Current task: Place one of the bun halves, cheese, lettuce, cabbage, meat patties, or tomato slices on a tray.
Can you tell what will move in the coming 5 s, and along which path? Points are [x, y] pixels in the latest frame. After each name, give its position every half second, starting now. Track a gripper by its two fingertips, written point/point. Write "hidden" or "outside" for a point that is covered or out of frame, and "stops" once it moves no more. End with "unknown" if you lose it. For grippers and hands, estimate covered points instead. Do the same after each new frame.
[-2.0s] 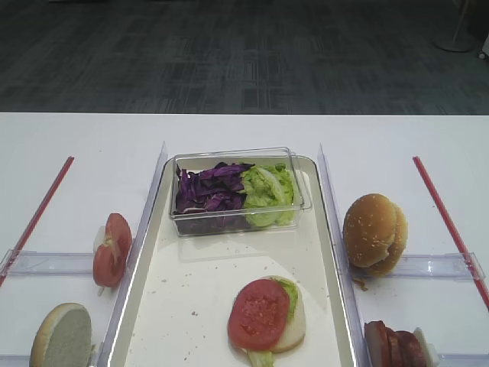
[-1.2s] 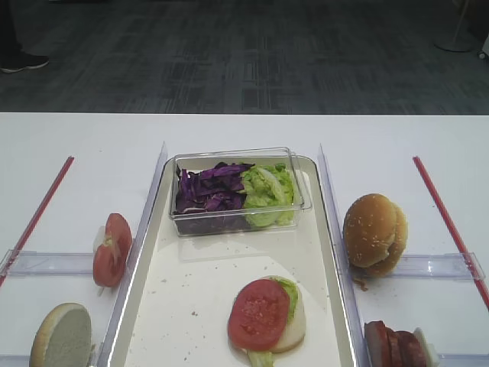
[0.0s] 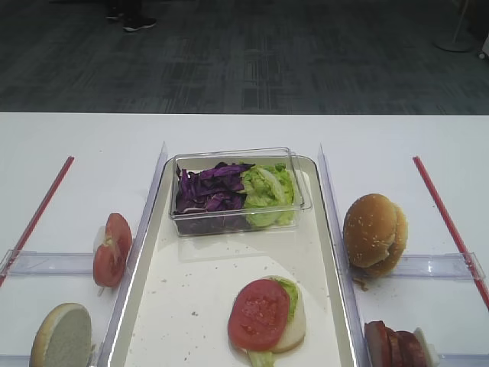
robot's right gripper: outside outside outside outside [457, 332]/outside [424, 342]/[457, 340] [383, 337]/[415, 333] [362, 339]/[395, 335] [359, 349]/[391, 349] [348, 362]/[380, 361] [356, 360]/[383, 358]

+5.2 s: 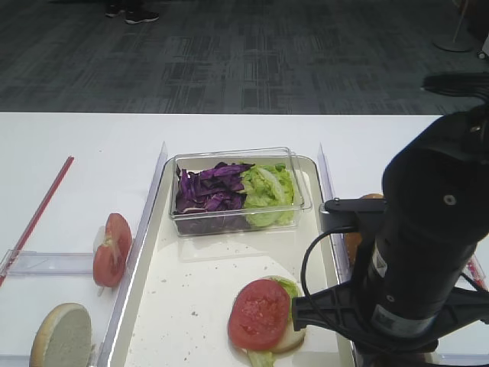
round pink meat slice: hidden hidden [377, 344] [375, 326] [369, 302] [350, 291] [318, 288] [293, 284] [272, 281] [247, 282] [245, 288]
robot's right gripper: [363, 358]/[383, 357] [370, 358]/[381, 357] [371, 349]/[381, 348] [371, 322]/[381, 321] [359, 287]/[369, 286] [351, 289]/[361, 288] [310, 281]/[319, 280] [288, 280]/[297, 279] [266, 280]/[275, 278] [244, 275]/[252, 274] [253, 295]/[261, 296]

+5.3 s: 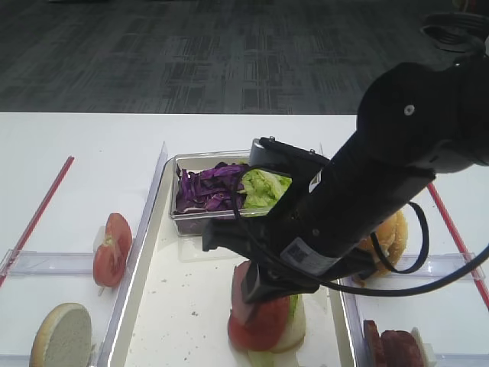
round pink meat slice: [244, 292] [243, 299] [249, 298] [255, 297] [260, 297] [262, 304] [263, 304] [263, 304] [265, 305] [268, 307] [272, 310]
robot's right gripper: [244, 293]/[252, 294] [241, 301]/[249, 303] [249, 290]/[256, 292] [262, 282]/[268, 285] [263, 296]/[270, 299] [265, 304]/[271, 307] [267, 303]/[273, 306] [267, 303]/[275, 306] [266, 303]/[279, 308] [277, 301]/[294, 307] [289, 299]/[307, 304]

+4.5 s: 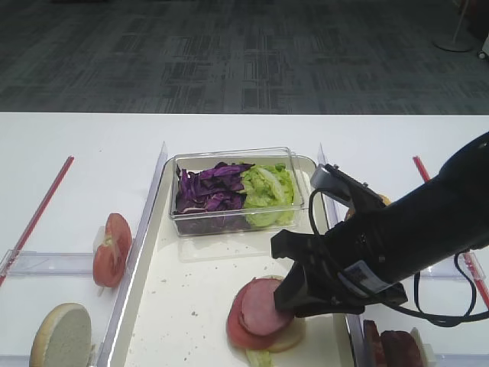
robot's right gripper: [278, 302]/[295, 307] [289, 298]/[306, 302] [287, 291]/[305, 295] [287, 278]/[305, 283] [337, 283]/[358, 284] [382, 296]/[403, 294] [398, 295]/[420, 293] [414, 282]/[437, 281] [463, 272]/[486, 272] outside outside

